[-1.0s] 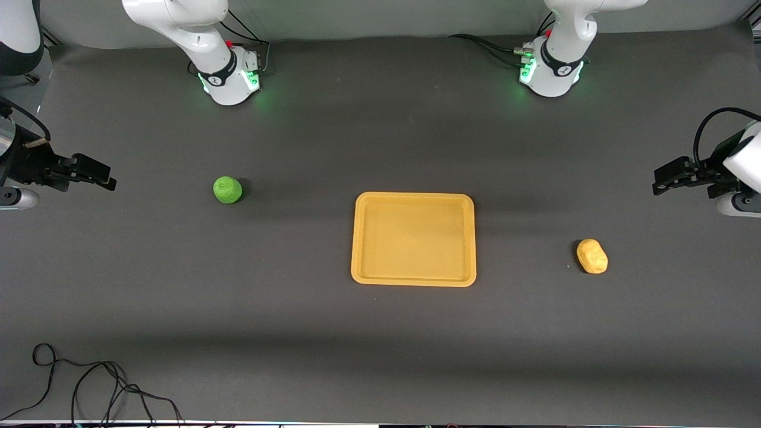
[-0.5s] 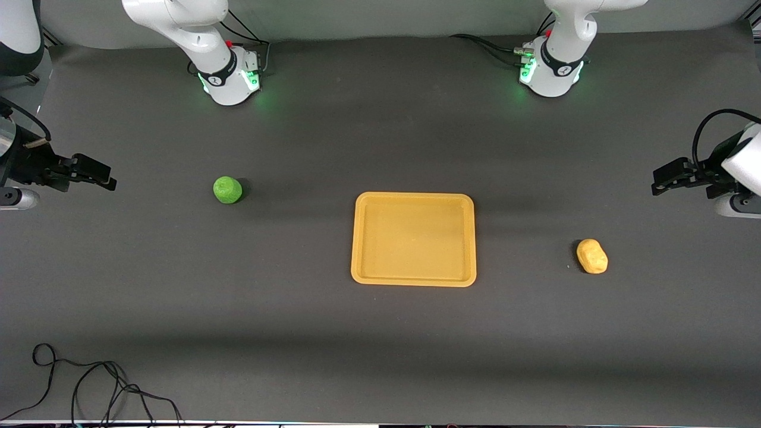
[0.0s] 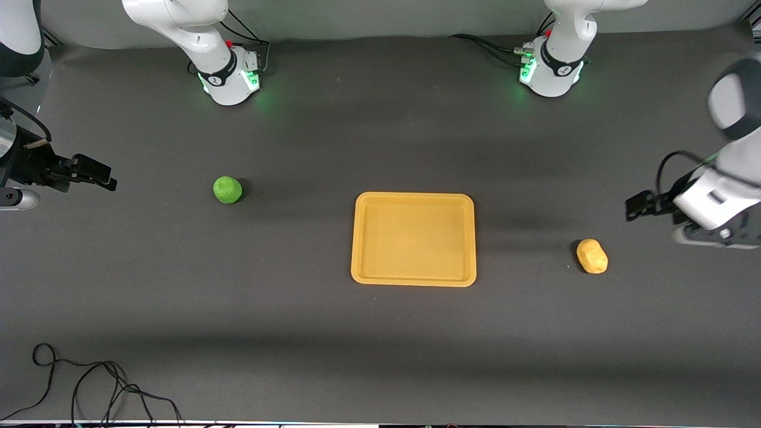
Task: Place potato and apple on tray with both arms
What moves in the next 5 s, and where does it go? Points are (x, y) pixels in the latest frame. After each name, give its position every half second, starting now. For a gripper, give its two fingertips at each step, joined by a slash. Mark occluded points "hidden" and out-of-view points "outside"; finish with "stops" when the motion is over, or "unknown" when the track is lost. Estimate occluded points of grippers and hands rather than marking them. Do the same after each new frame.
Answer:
green apple: (227, 189) (227, 189) (227, 189) (227, 189) (227, 189) (227, 189) (223, 188) (204, 185) (184, 182) (171, 191) (275, 199)
yellow potato: (592, 256) (592, 256) (592, 256) (598, 257) (547, 246) (471, 233) hidden hidden (455, 241) stops
robot's left gripper: (628, 218)/(671, 221) (596, 242)/(632, 246) (583, 254)/(614, 257) (589, 260)/(610, 262) (536, 253)/(557, 251) (451, 233)/(471, 233) (449, 236)/(469, 236) (444, 239)/(477, 239) (503, 220)/(543, 216) (622, 192)/(673, 192) (639, 186)/(690, 190)
robot's right gripper: (70, 188)/(113, 187) (74, 186)/(117, 185) (107, 147)/(147, 143) (131, 133)/(169, 127) (164, 161)/(198, 157) (195, 189)/(226, 184) (212, 200)/(240, 196) (217, 194)/(238, 191) (186, 191)/(210, 188) (137, 186)/(166, 182) (259, 210)/(290, 210)

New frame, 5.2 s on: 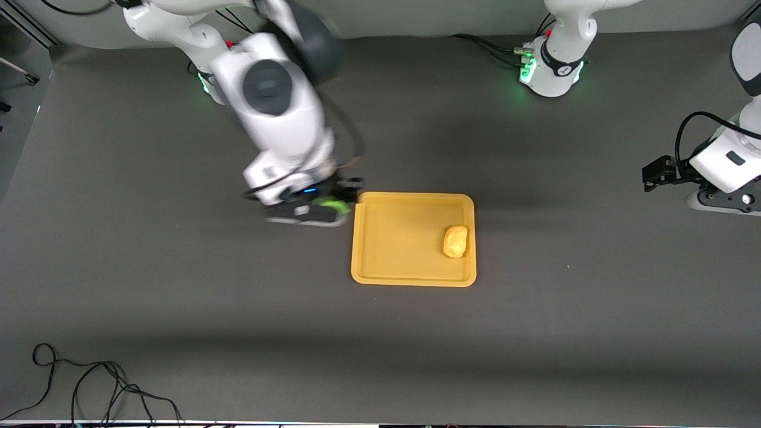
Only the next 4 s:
green apple: (335, 201) (403, 209) (412, 234) (410, 242) stops
robot's left gripper: (649, 187)/(699, 192) (643, 188)/(693, 194) (631, 188)/(679, 195) (632, 190)/(680, 194) stops
robot's right gripper: (316, 202)/(346, 205) (394, 203)/(421, 205) (397, 240)/(420, 242) (393, 242)/(424, 245) (360, 190)/(401, 196) (214, 187)/(261, 190) (86, 190)/(132, 189) (58, 190)/(102, 192) (66, 190)/(110, 191)

